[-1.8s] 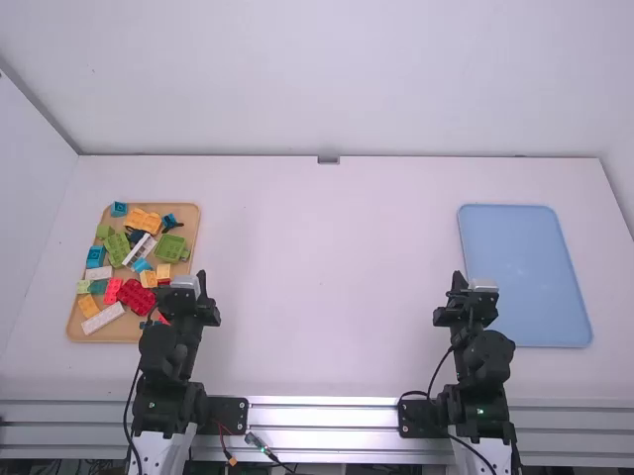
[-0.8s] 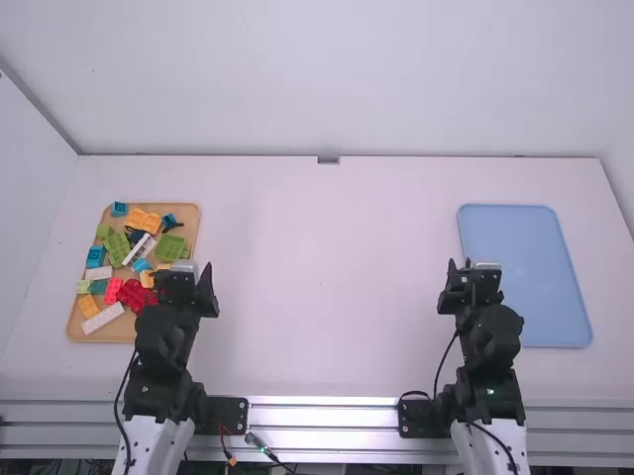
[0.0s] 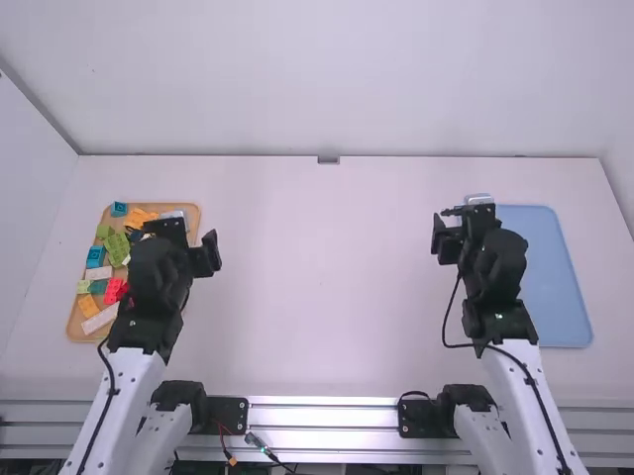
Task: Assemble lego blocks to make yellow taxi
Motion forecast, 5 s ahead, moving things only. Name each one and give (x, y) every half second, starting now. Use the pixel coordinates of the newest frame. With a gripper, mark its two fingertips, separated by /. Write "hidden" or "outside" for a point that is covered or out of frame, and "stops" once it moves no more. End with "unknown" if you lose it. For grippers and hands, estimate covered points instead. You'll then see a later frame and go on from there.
robot's left gripper: (180, 235)/(214, 232) (170, 193)/(212, 186) (139, 175)/(179, 151) (122, 210)/(150, 181) (143, 225)/(164, 198) (147, 231)/(165, 205) (139, 229)/(158, 204) (134, 230)/(154, 206) (134, 234)/(156, 211) (137, 232)/(154, 214) (138, 233)/(152, 218)
robot's right gripper: (435, 215)/(472, 210) (426, 202)/(471, 194) (425, 196)/(472, 188) (425, 196)/(472, 188) (425, 196)/(471, 188) (424, 196)/(471, 188) (424, 197)/(470, 188) (424, 197)/(470, 188) (421, 197)/(466, 188) stops

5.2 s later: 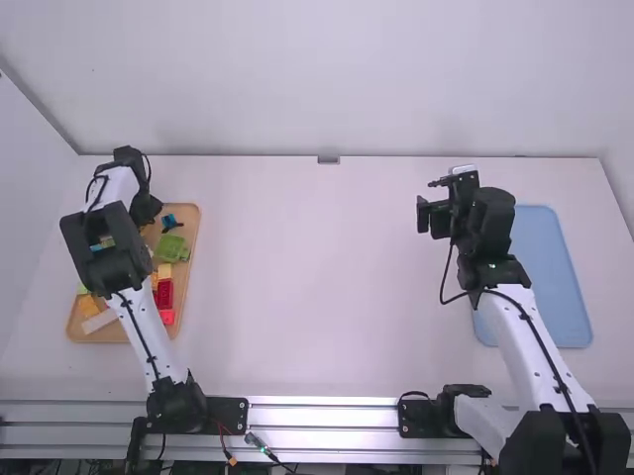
orange-yellow wheeled lego car base: (136, 218) hidden (308, 257) (327, 281) stops
robot's left gripper: (131, 235)/(146, 220) (129, 184)/(148, 169) (273, 234)/(288, 251) (324, 277)/(321, 300) (324, 277)/(322, 298) (320, 265)/(322, 300) (189, 204)/(228, 208) (147, 252)/(182, 243) (151, 263)/(183, 256) (147, 275)/(170, 268) (152, 273)/(174, 268)
robot's right gripper: (418, 198)/(464, 188) (408, 201)/(452, 189) (403, 207)/(447, 190) (401, 219)/(446, 196) (399, 220)/(443, 196) (399, 220)/(443, 196) (399, 220)/(443, 195) (399, 218)/(444, 193) (398, 217)/(442, 192) (386, 220)/(429, 192) (385, 220)/(427, 192)

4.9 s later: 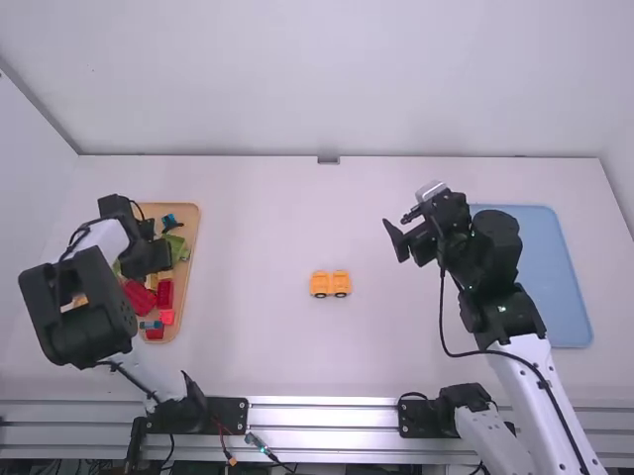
small yellow lego brick: (164, 271) (164, 271) (165, 271) (165, 271) hidden hidden hidden hidden (268, 256) (282, 268) hidden
green lego bucket piece: (172, 248) (172, 247) (172, 247) (172, 247) (172, 247) (172, 247) (173, 245) (174, 241) (175, 237) stops
robot's left gripper: (150, 270)/(173, 265) (152, 269)/(171, 265) (164, 268)/(181, 264) (159, 273)/(177, 268) (162, 277)/(179, 273) (163, 277)/(179, 273) (165, 275)/(176, 273) (163, 263)/(175, 261) (236, 257)/(242, 266) (282, 271)/(284, 282) (279, 264)/(287, 271)

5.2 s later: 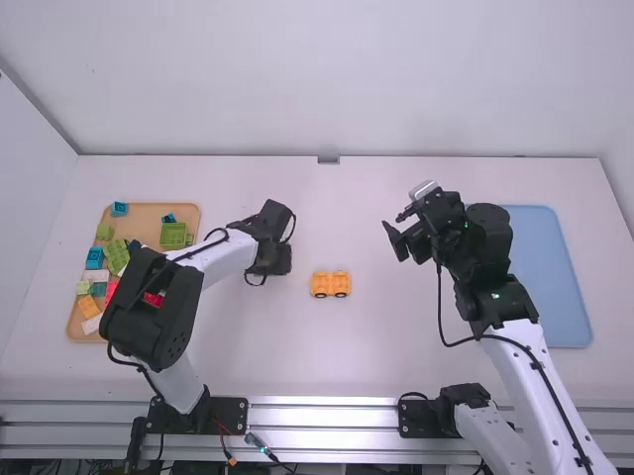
robot's left gripper: (270, 266)/(281, 266) (279, 284)/(283, 274) (280, 288)/(281, 277) (283, 289)/(283, 277) (286, 298)/(287, 262) (286, 280)/(302, 245) (284, 236)/(319, 240) (277, 220)/(295, 250) (279, 238)/(280, 276) (288, 257)/(288, 293) (289, 268)/(289, 291)
robot's right gripper: (384, 222)/(424, 193) (384, 223)/(424, 194) (384, 223)/(424, 194) (384, 223)/(423, 194) (384, 223)/(423, 194) (383, 223)/(423, 194) (388, 222)/(428, 194) (388, 220)/(428, 192) (373, 229)/(406, 196) (356, 260)/(369, 222) (353, 264)/(364, 225)

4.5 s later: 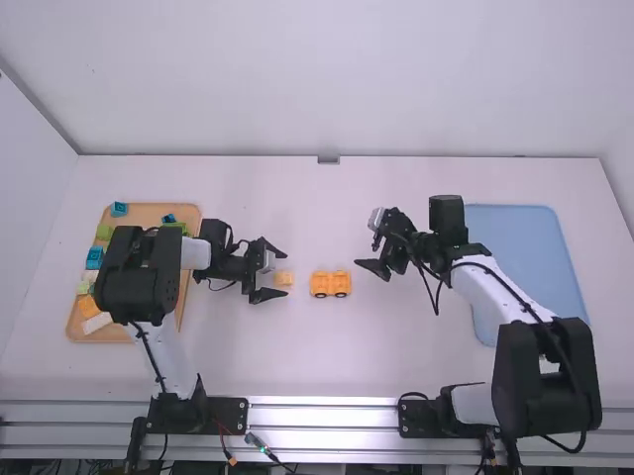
small yellow lego brick: (283, 278) (283, 278) (283, 277) (284, 271) (284, 257) (288, 260) (292, 263) (296, 266) (315, 269) (330, 272) (328, 274)
robot's left gripper: (288, 257)/(288, 293) (289, 268)/(289, 291) (289, 271)/(289, 283) (289, 271)/(289, 281) (291, 253)/(291, 262) (292, 253)/(292, 263) (292, 258)/(292, 267) (303, 262)/(303, 271) (319, 267)/(318, 277) (335, 266)/(334, 277) (331, 275)/(331, 285)
robot's right gripper: (356, 260)/(369, 222) (353, 264)/(364, 225) (354, 264)/(364, 225) (353, 266)/(362, 227) (338, 294)/(343, 257) (329, 302)/(333, 265) (330, 301)/(333, 266) (328, 294)/(330, 274) (335, 289)/(339, 268) stops

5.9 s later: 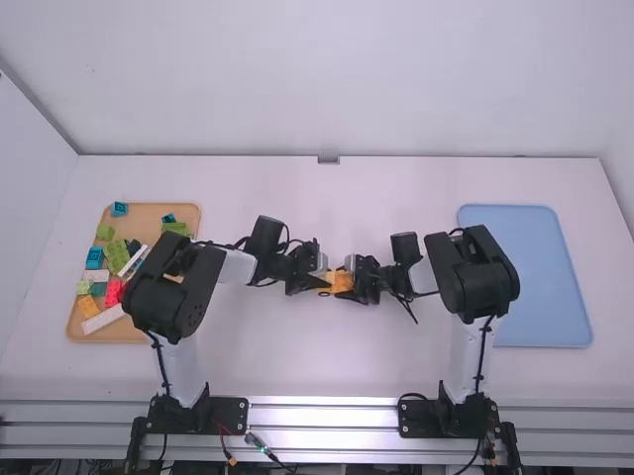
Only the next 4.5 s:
robot's left gripper: (330, 273)/(330, 283) (331, 272)/(331, 283) (331, 271)/(331, 284) (328, 261)/(328, 278) (329, 275)/(329, 275) (329, 278)/(329, 278) (328, 278)/(328, 278) (299, 207)/(307, 232) (241, 180)/(267, 199) (195, 230)/(231, 220)
robot's right gripper: (336, 293)/(337, 272) (336, 292)/(337, 272) (336, 292)/(337, 271) (336, 292)/(337, 271) (336, 292)/(337, 272) (336, 292)/(338, 271) (336, 292)/(338, 271) (336, 292)/(338, 271) (344, 301)/(351, 266) (372, 281)/(386, 243)

